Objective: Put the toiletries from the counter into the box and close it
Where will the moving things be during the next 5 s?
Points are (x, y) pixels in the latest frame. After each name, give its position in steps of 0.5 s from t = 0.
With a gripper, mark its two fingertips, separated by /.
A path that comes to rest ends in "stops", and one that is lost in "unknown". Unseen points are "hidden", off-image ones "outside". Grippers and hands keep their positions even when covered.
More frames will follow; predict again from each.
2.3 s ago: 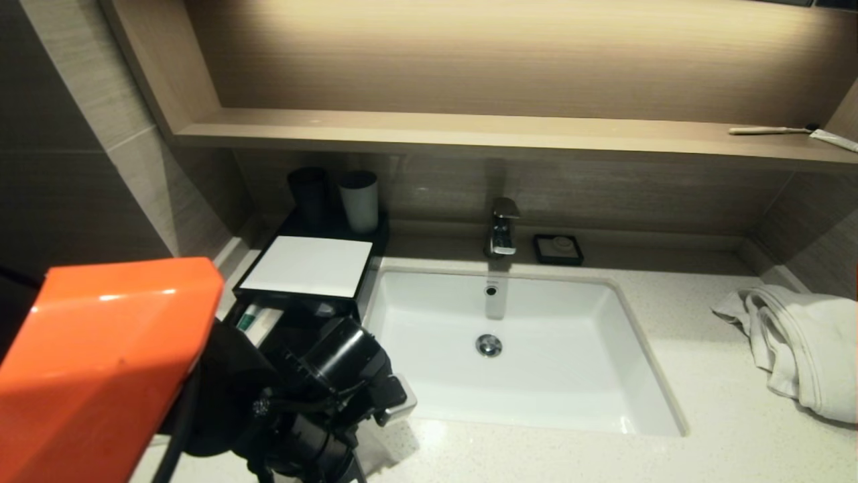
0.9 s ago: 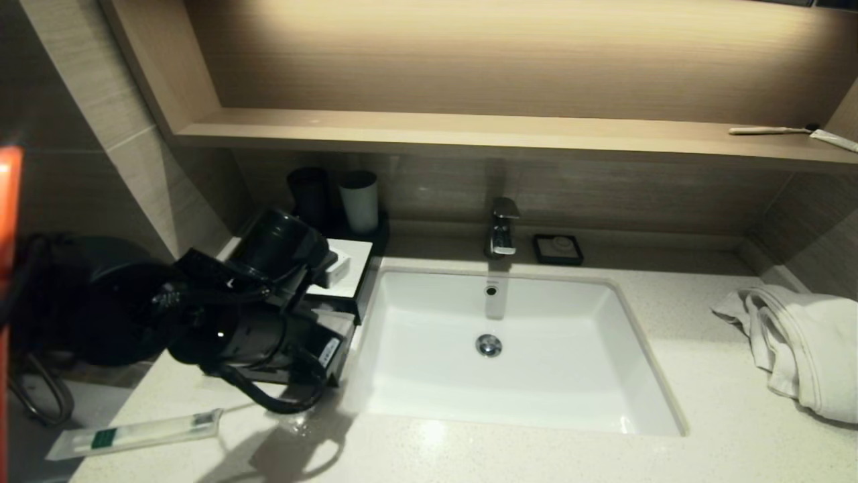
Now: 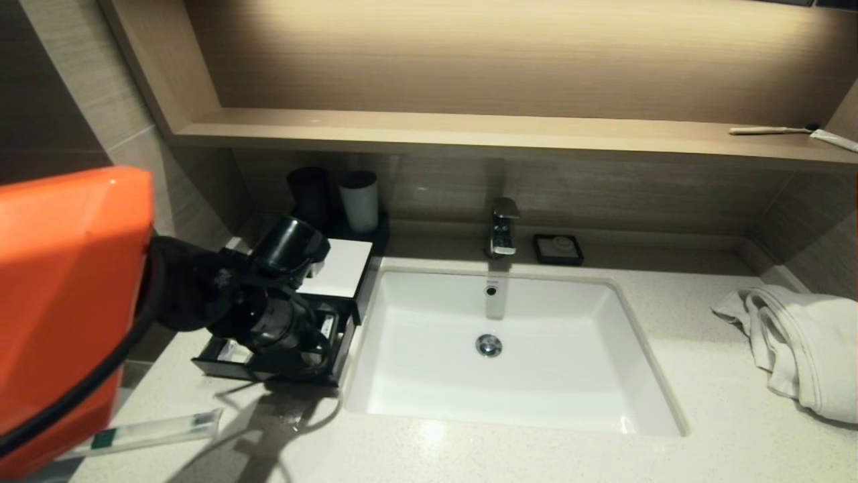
robot's left gripper: (309, 337)/(311, 338) (313, 339)/(324, 341) (291, 326)/(335, 333) (256, 296)/(308, 301) (202, 330)/(204, 330) (98, 422)/(101, 422) (53, 441)/(55, 441) outside outside (37, 422)/(38, 423) (32, 453)/(33, 454)

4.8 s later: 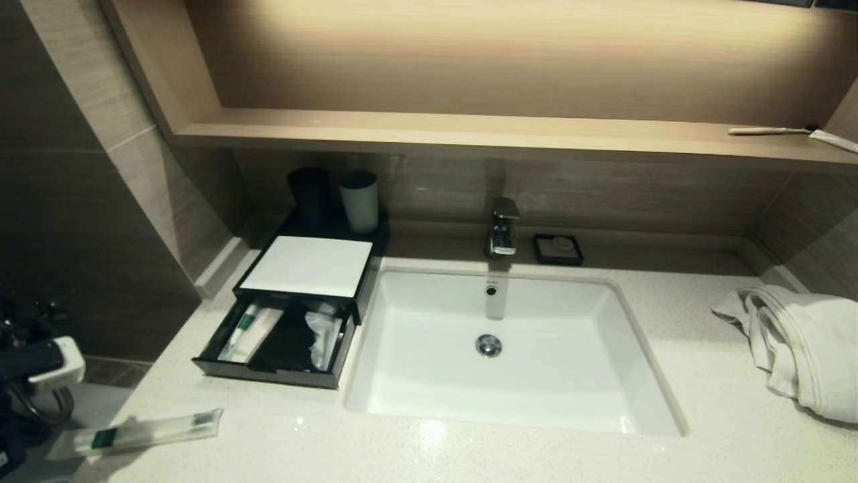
robot's left gripper: (39, 443)/(40, 445) (29, 457)/(29, 459) (37, 458)/(37, 461) (40, 438)/(43, 481) (51, 421)/(53, 478) (86, 412)/(83, 475) (95, 408)/(90, 471) (96, 410)/(91, 473) (95, 409)/(90, 472) (95, 411)/(90, 475) (96, 424)/(93, 461)

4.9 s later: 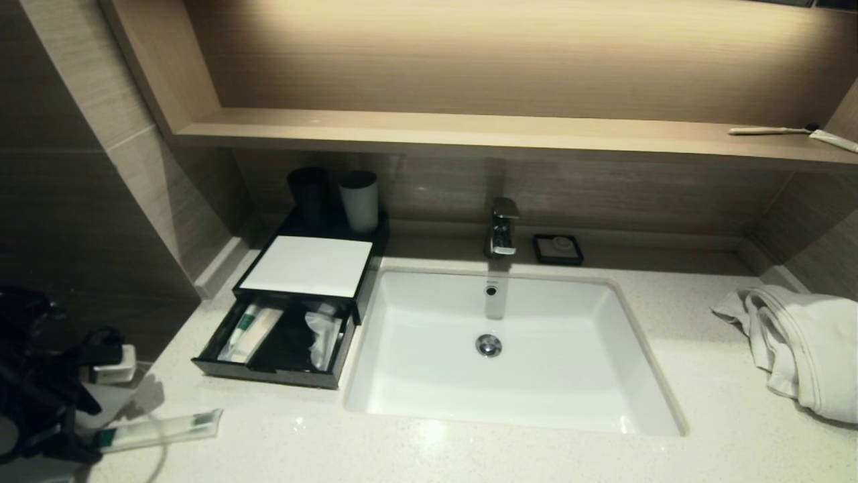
long toiletry packet with green label: (138, 433) (141, 411) (139, 411) (132, 427) (122, 449) (106, 446) (80, 400) (48, 358) (95, 324) (139, 317) (161, 315)
robot's left gripper: (95, 419)/(91, 466) (94, 440)/(94, 446) (90, 438)/(89, 445) (76, 457)/(75, 464) (57, 482)/outside outside (16, 462)/(20, 469) (9, 420)/(16, 421) (70, 380)/(79, 378) (116, 374)/(125, 373) (122, 366)/(131, 366)

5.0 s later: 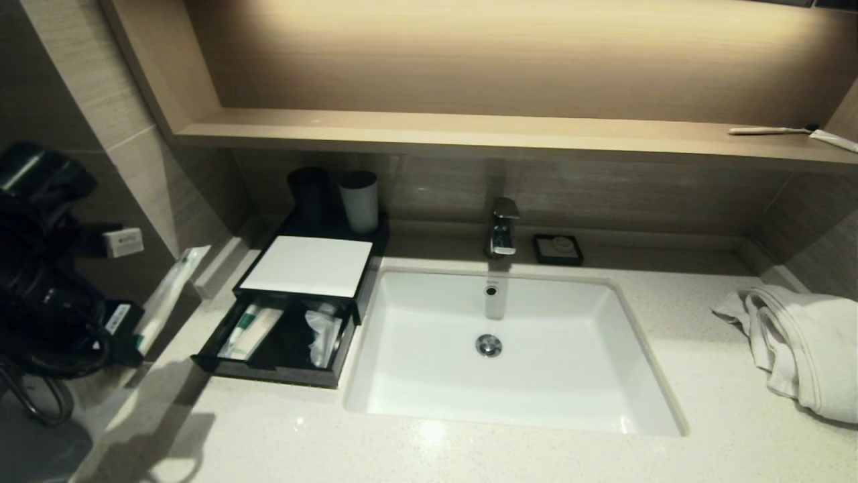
long toiletry packet with green label: (161, 315) (182, 336) (200, 350) (216, 343) (223, 350) (235, 349) (242, 345) (246, 340) (253, 335) (260, 331) (263, 330)
robot's left gripper: (122, 366)/(131, 366) (144, 373)/(153, 375) (167, 379)/(175, 381) (187, 370)/(194, 371) (196, 375)/(203, 377) (211, 373)/(218, 374) (222, 367)/(228, 368) (231, 356)/(238, 358) (241, 347)/(248, 348) (252, 339)/(258, 339) (263, 324)/(268, 324)

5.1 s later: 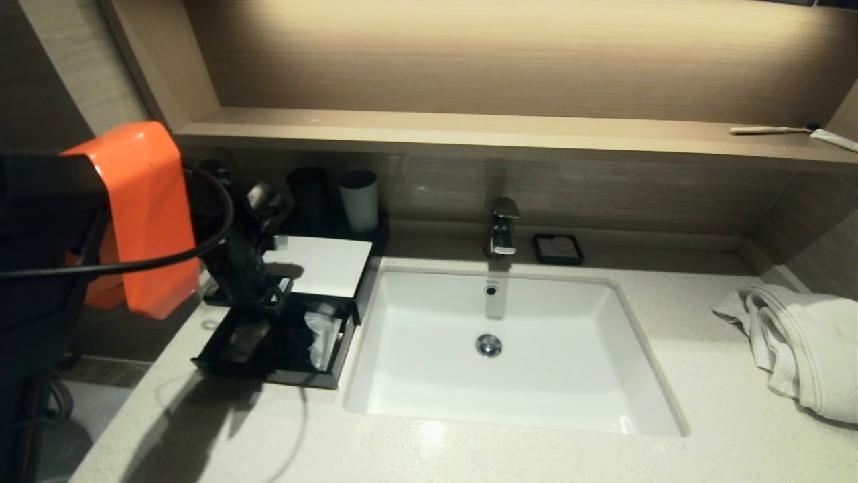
robot's left gripper: (262, 324)/(268, 324) (266, 320)/(275, 321) (245, 314)/(287, 319) (223, 304)/(282, 310) (193, 296)/(250, 300) (180, 337)/(182, 337) (190, 372)/(192, 372) (197, 389)/(199, 388) (216, 393)/(218, 393) (231, 388)/(232, 388) (232, 379)/(234, 378)

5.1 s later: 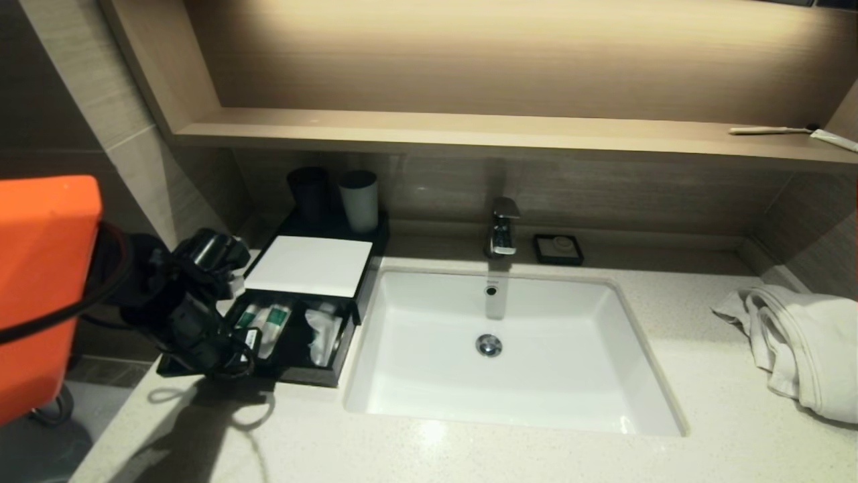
small white wrapped toiletry packet: (322, 335) (323, 328) (324, 321) (325, 315) (327, 309) hidden hidden hidden hidden hidden hidden
long toiletry packet with green label: (269, 330) (273, 324) (277, 318) (281, 310) (286, 302) hidden hidden hidden hidden hidden hidden
black box drawer: (280, 335) (285, 326) (290, 318) (294, 309) (298, 300) (301, 293) (303, 288) stops
robot's left gripper: (233, 377)/(235, 376) (238, 362)/(240, 362) (244, 353)/(246, 352) (252, 340)/(254, 340) (259, 330)/(261, 330) (263, 321)/(265, 321) (266, 314)/(268, 314) (269, 309)/(271, 309) (260, 322)/(262, 322) (222, 336)/(224, 336) (131, 347)/(134, 346)

